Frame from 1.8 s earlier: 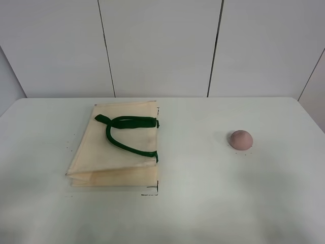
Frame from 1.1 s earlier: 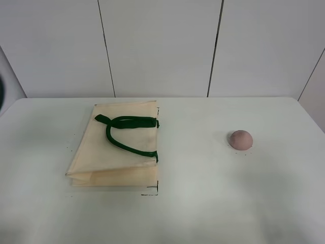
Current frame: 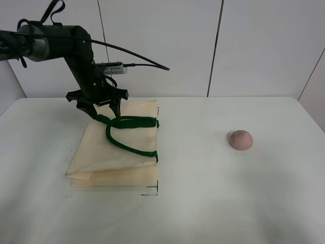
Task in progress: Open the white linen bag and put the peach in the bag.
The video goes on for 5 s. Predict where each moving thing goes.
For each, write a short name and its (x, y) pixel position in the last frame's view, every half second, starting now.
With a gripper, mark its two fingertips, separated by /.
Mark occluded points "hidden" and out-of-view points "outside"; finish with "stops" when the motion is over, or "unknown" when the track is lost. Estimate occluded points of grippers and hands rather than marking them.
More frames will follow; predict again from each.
white linen bag with green handles: (117, 144) (117, 144) (117, 144) (116, 144) (113, 138) (112, 131) (116, 128) stops
pink peach: (241, 140) (241, 140) (241, 140) (241, 140) (241, 140) (241, 140) (241, 140) (241, 139) (241, 138) (240, 129) (221, 65)
left gripper: (95, 118)/(118, 117) (98, 130)/(120, 129) (103, 139)/(119, 139) (105, 126)/(110, 125) (99, 82)/(102, 82) (91, 39)/(95, 40) (88, 33)/(92, 34) stops
right gripper: outside outside outside outside outside outside (300, 150)/(319, 153) (278, 146)/(293, 145) (256, 142)/(267, 137) (238, 132)/(245, 124) (217, 70)/(227, 60)

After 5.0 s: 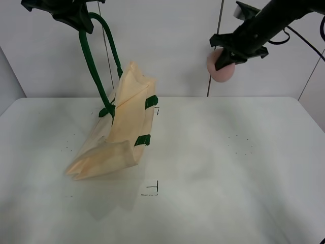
pink peach: (221, 65) (169, 91) (132, 110) (128, 110) (127, 119) (126, 129) (125, 132) stops
left gripper: (88, 33)/(92, 34) (88, 33)/(92, 34) (88, 33)/(92, 34) (88, 33)/(92, 34) (89, 33)/(92, 34) (89, 33)/(92, 34) (89, 33)/(92, 34) (89, 33)/(92, 34) (89, 33)/(92, 34) (89, 33)/(93, 34) (92, 40)/(96, 41)
right gripper: (217, 70)/(227, 60) (164, 95)/(170, 86) (127, 114)/(131, 105) (117, 118)/(125, 107) (154, 111)/(171, 103) (193, 104)/(220, 99) (226, 101)/(257, 99) (247, 101)/(282, 100) (284, 153)/(310, 154) (314, 208)/(324, 213) outside

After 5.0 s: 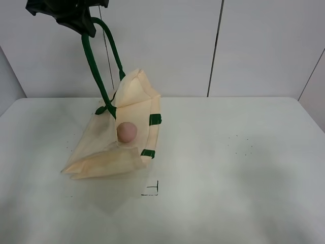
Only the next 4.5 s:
white linen bag with green handles: (118, 131) (118, 139) (118, 143) stops
left gripper: (90, 36)/(94, 37) (105, 84)/(109, 85) (105, 107)/(117, 109) (85, 103)/(107, 105) (60, 100)/(83, 100) (32, 93)/(59, 92) outside outside outside outside

